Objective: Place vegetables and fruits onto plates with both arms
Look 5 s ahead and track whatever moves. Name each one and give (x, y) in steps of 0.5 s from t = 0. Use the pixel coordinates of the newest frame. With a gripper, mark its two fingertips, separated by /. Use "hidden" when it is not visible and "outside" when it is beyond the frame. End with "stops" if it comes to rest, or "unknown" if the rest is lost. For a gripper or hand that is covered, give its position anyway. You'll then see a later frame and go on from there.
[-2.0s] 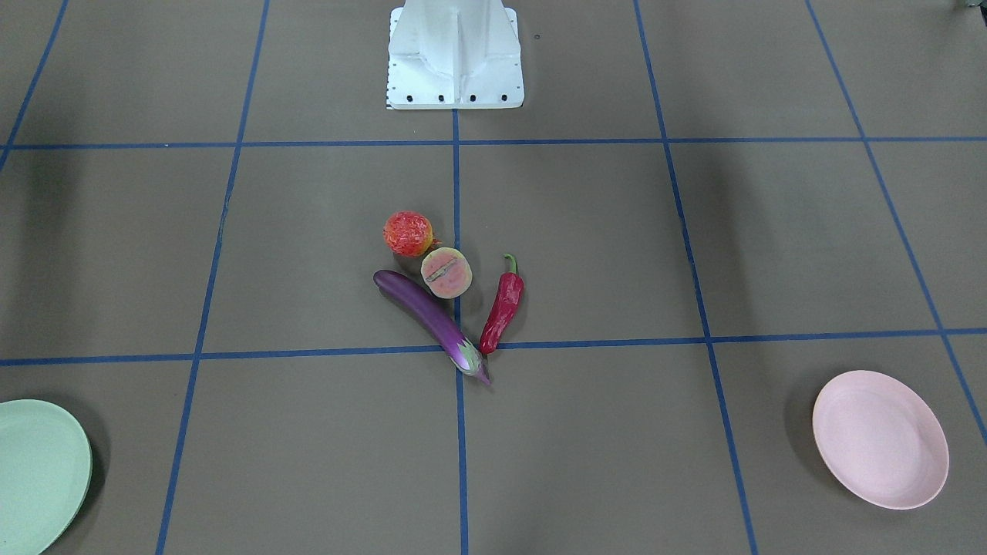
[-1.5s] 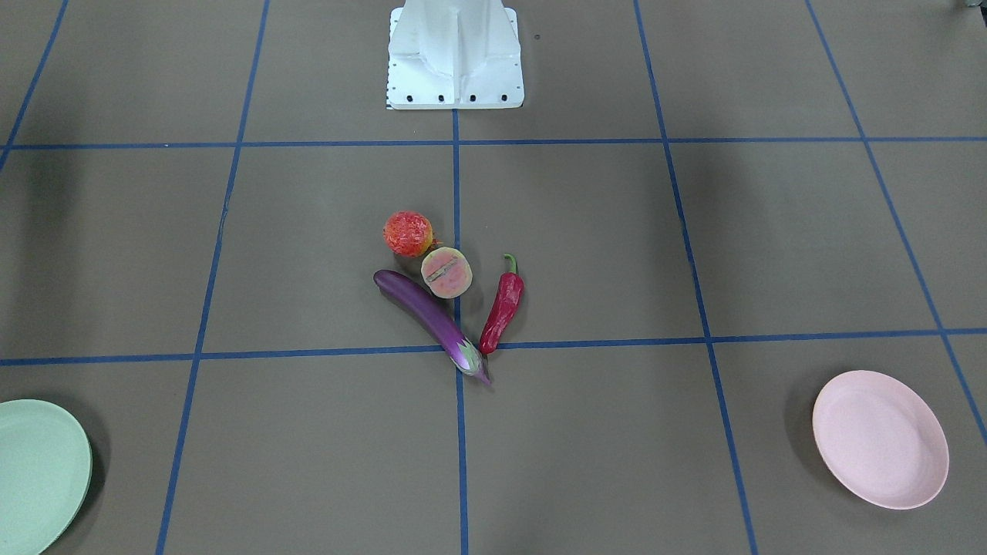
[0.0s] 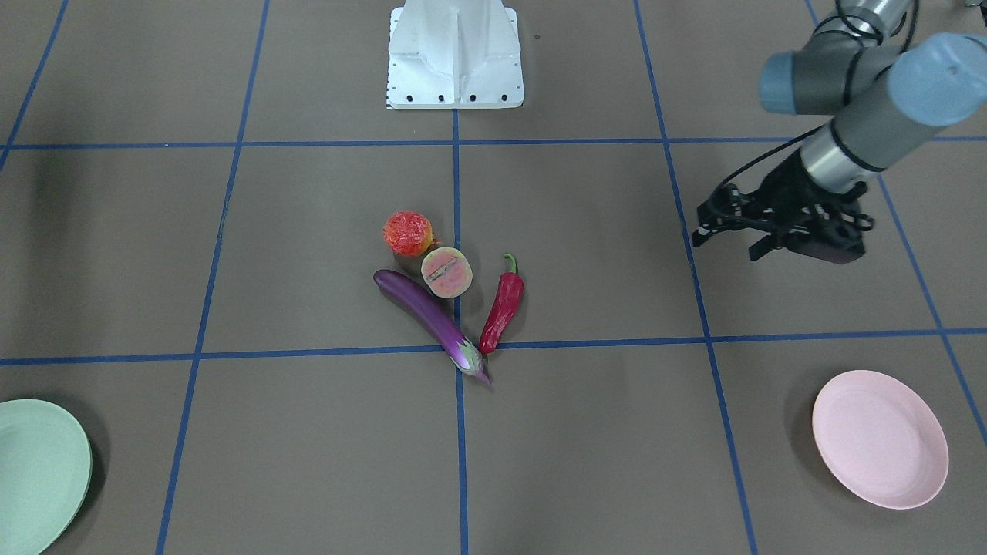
red chili pepper: (503, 307) (503, 307) (503, 307) (503, 307) (503, 307) (501, 306) (501, 305) (564, 347) (720, 392) (845, 423) (898, 429)
robot's left gripper: (747, 258)/(694, 244) (639, 271)/(585, 256) (601, 286)/(548, 267) (556, 298)/(507, 276) (528, 302)/(482, 282) (527, 307)/(484, 288) (514, 307)/(493, 298) (571, 341)/(550, 335) (722, 380)/(699, 379) (862, 409)/(840, 414) (905, 416)/(882, 423)
robot's right gripper: outside outside outside outside outside outside outside outside (66, 229)/(7, 250) (194, 212)/(134, 226) (322, 198)/(263, 203)

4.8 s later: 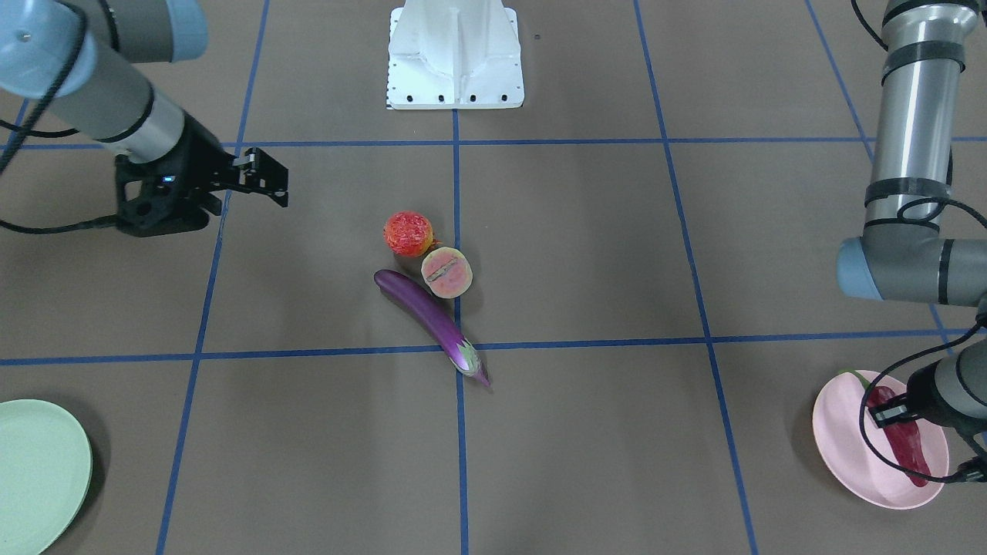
red pomegranate: (409, 234) (409, 234) (409, 234) (409, 234) (408, 234) (406, 234) (405, 234) (301, 291) (145, 375) (56, 424) hidden
robot's left gripper: (898, 414)/(876, 421) (936, 418)/(885, 435) (940, 420)/(883, 438) (940, 420)/(883, 438) (939, 419)/(882, 437) (938, 419)/(881, 437) (919, 423)/(861, 444) (770, 393)/(722, 423) (594, 343)/(551, 379) (531, 328)/(490, 364) (517, 333)/(477, 370)
robot's right gripper: (286, 202)/(226, 210) (389, 203)/(335, 205) (423, 208)/(373, 209) (429, 221)/(380, 221) (437, 228)/(388, 227) (438, 236)/(390, 235) (433, 238)/(390, 237) (380, 256)/(336, 252) (210, 363)/(164, 346) (40, 457)/outside outside

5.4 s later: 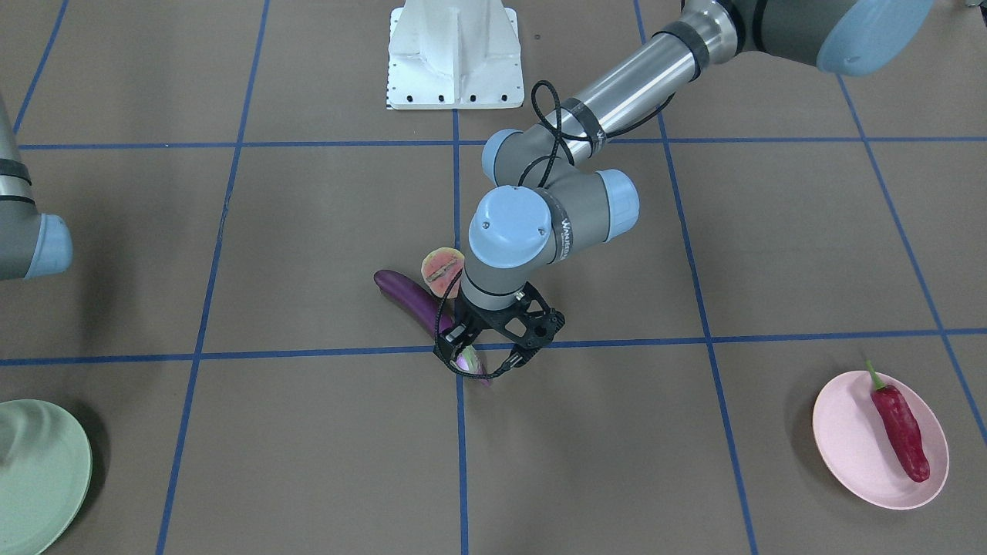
purple eggplant: (433, 322) (427, 330) (422, 339) (462, 355) (574, 385) (686, 414) (800, 434) (914, 440) (890, 460) (871, 472) (877, 472)
robot's left gripper: (492, 321)/(452, 357) (465, 325)/(427, 358) (450, 335)/(422, 359) (443, 362)/(427, 375) (468, 380)/(452, 395) (639, 428)/(624, 442) (863, 462)/(847, 474) (964, 471)/(947, 482) (936, 470)/(913, 484) (942, 462)/(889, 492) (928, 468)/(875, 502)
robot's right gripper: outside outside outside (26, 464)/outside (65, 452)/(12, 424) (213, 384)/(168, 361) (342, 301)/(300, 284) (377, 266)/(335, 252) (378, 264)/(335, 249) (378, 262)/(335, 248) (411, 243)/(370, 229)

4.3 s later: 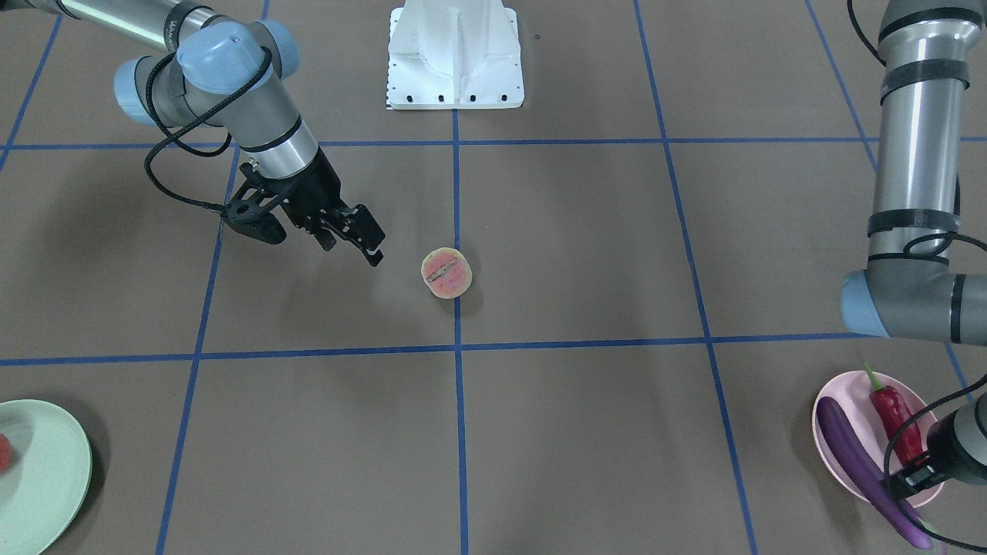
pink-yellow peach: (446, 273) (446, 273) (446, 273) (446, 273) (446, 273) (448, 273) (446, 276) (326, 345) (186, 423) (76, 476) (19, 506)
robot's left gripper: (936, 464)/(893, 488) (938, 467)/(885, 499) (919, 466)/(867, 501) (915, 465)/(862, 500) (914, 466)/(861, 501) (914, 465)/(861, 501) (912, 464)/(859, 500) (908, 460)/(854, 497) (871, 446)/(820, 482) (846, 437)/(797, 473) (837, 434)/(788, 470)
robot's right gripper: (377, 263)/(335, 249) (390, 253)/(348, 240) (434, 240)/(399, 223) (449, 262)/(423, 238) (443, 274)/(421, 249) (452, 280)/(431, 254) (453, 278)/(436, 259) (378, 326)/(357, 305) (197, 429)/(173, 399) (56, 496)/(30, 462) (22, 510)/outside

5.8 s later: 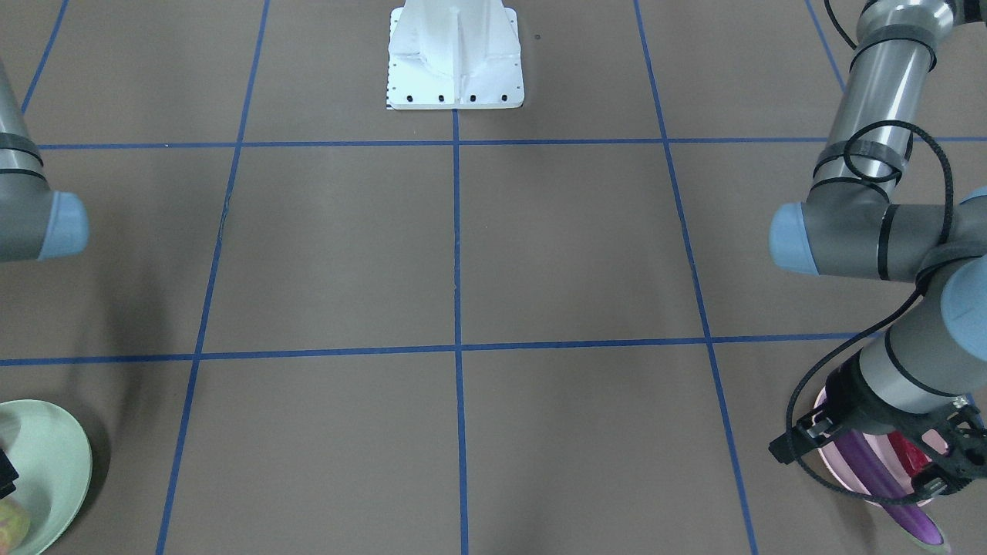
robot's left gripper: (829, 419)/(778, 450) (849, 373)/(794, 387) (920, 342)/(857, 343) (968, 287)/(904, 280) (980, 248)/(919, 242) (985, 221)/(927, 216) (985, 192)/(928, 189) (984, 177)/(928, 174) (982, 161)/(926, 159) (979, 141)/(924, 139) (977, 131)/(922, 129)
robot's right gripper: (5, 490)/outside outside outside outside outside outside outside outside outside outside outside

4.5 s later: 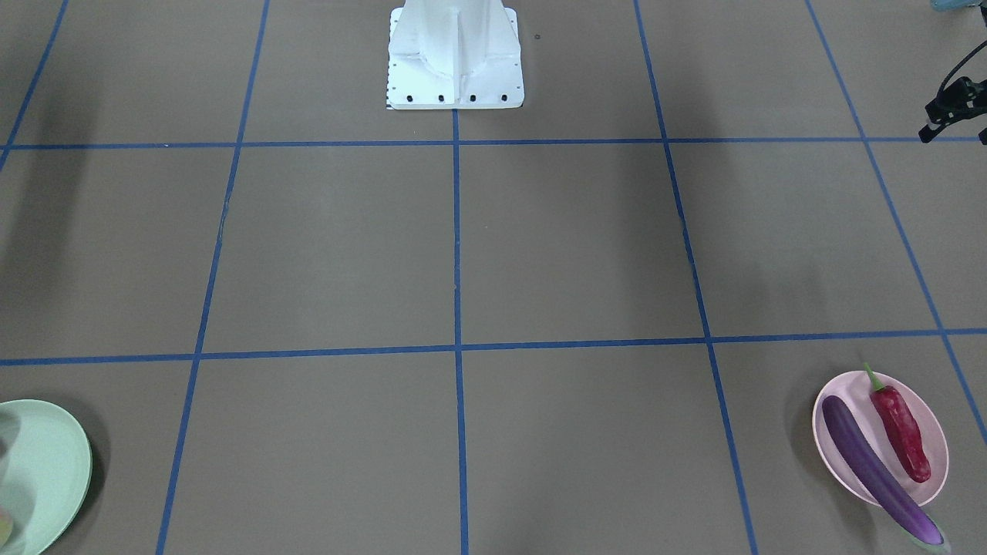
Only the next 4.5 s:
robot's left gripper: (979, 142)/(924, 140) (977, 131)/(922, 129) (974, 117)/(920, 115) (972, 104)/(918, 103) (971, 100)/(917, 99) (972, 114)/(918, 113) (975, 139)/(918, 138) (977, 154)/(919, 154) stops

